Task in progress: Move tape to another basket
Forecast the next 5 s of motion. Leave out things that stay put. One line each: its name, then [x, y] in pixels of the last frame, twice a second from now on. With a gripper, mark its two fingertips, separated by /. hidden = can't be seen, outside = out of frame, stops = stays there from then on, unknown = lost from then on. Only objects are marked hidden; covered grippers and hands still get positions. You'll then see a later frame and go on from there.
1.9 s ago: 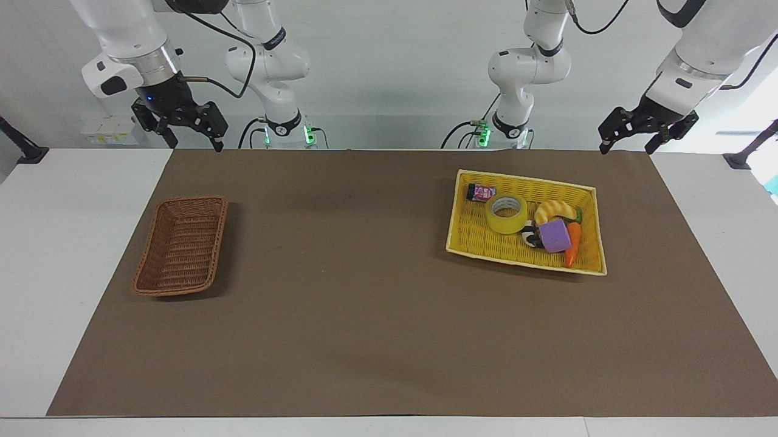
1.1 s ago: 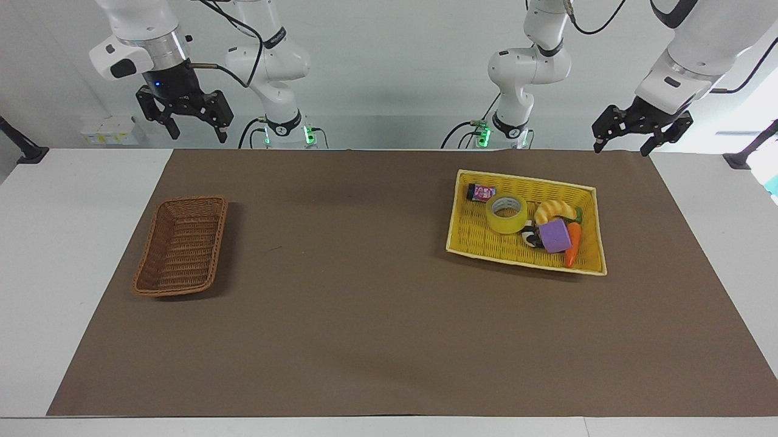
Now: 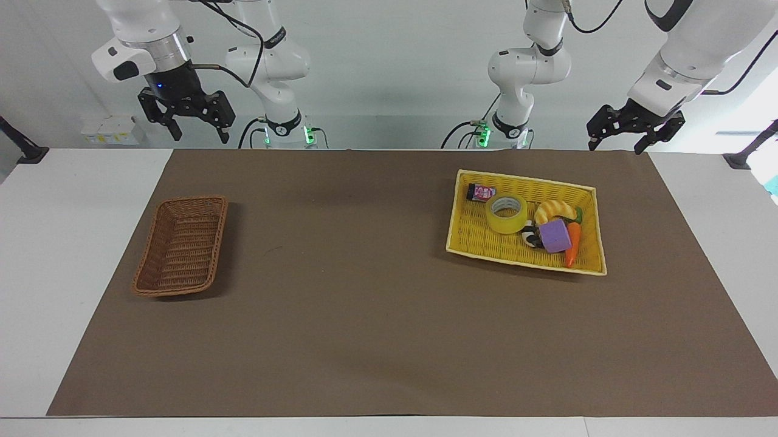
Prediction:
yellow tape roll: [506, 214] [506, 214] [506, 214] [505, 214] [504, 214] [504, 212] [512, 198] [477, 183] [428, 169] [394, 167] [381, 181]
robot's left gripper: [594, 148]/[636, 150] [573, 161]/[614, 164] [542, 183]/[580, 188] [524, 198]/[558, 202] [509, 211]/[533, 214] [514, 220]/[522, 221] [525, 206]/[534, 208] [496, 191]/[505, 191] [434, 176]/[443, 176] [402, 175]/[410, 176] [391, 188]/[399, 189]
robot's right gripper: [180, 137]/[224, 140] [180, 138]/[224, 140] [181, 138]/[225, 141] [183, 143]/[227, 145] [188, 156]/[232, 157] [195, 172]/[238, 173] [222, 180]/[264, 179] [292, 167]/[331, 161] [330, 180]/[367, 174] [360, 191]/[393, 181] [347, 192]/[376, 174]

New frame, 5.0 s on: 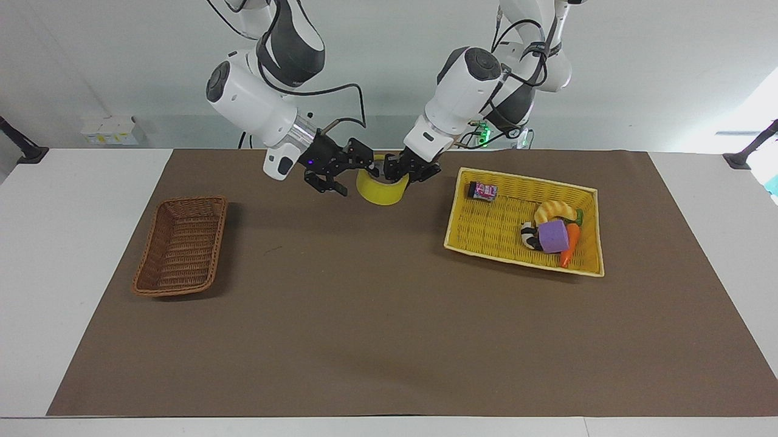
yellow tape roll: [382, 181] [377, 180] [371, 175] [368, 173] [290, 169] [220, 194] [183, 225] [182, 234] [183, 236] [186, 240] [183, 243]
robot's left gripper: [391, 188]/[400, 189] [386, 186]/[394, 187] [377, 175]/[391, 177] [398, 149]/[429, 153] [447, 174]/[478, 171] [537, 183]/[571, 181] [592, 168]/[632, 167] [604, 153]/[645, 152] stops
robot's right gripper: [348, 192]/[377, 175] [353, 187]/[374, 172] [363, 179]/[364, 179] [362, 179]/[362, 179] [301, 170]/[301, 170] [206, 192]/[206, 192] [177, 231]/[177, 231] [178, 240]/[178, 240] [176, 239]/[176, 239] [179, 244]/[180, 244] [168, 246]/[185, 241]

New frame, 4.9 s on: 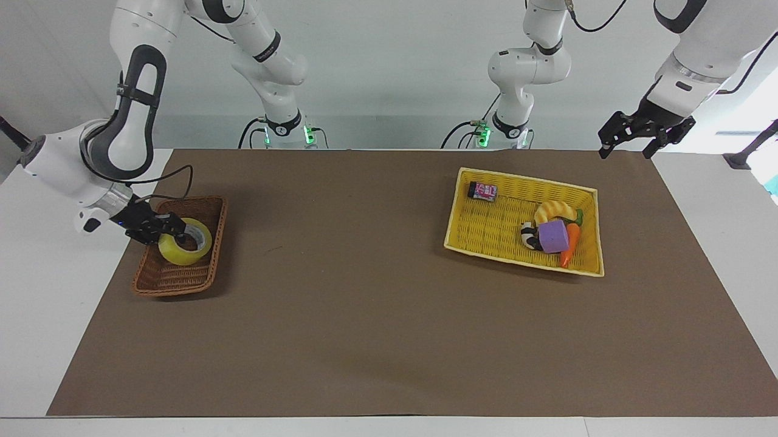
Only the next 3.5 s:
robot's left gripper: [605, 155]/[645, 155] [602, 156]/[643, 155] [601, 159]/[642, 159] [600, 160]/[641, 159] [598, 160]/[639, 160] [596, 160]/[637, 160] [599, 152]/[641, 150] [602, 139]/[645, 138]
robot's right gripper: [173, 246]/[185, 242] [143, 246]/[173, 237] [132, 242]/[167, 231] [149, 232]/[190, 224] [193, 208]/[232, 206] [231, 188]/[269, 189] [186, 153]/[225, 157] [177, 146]/[218, 150]

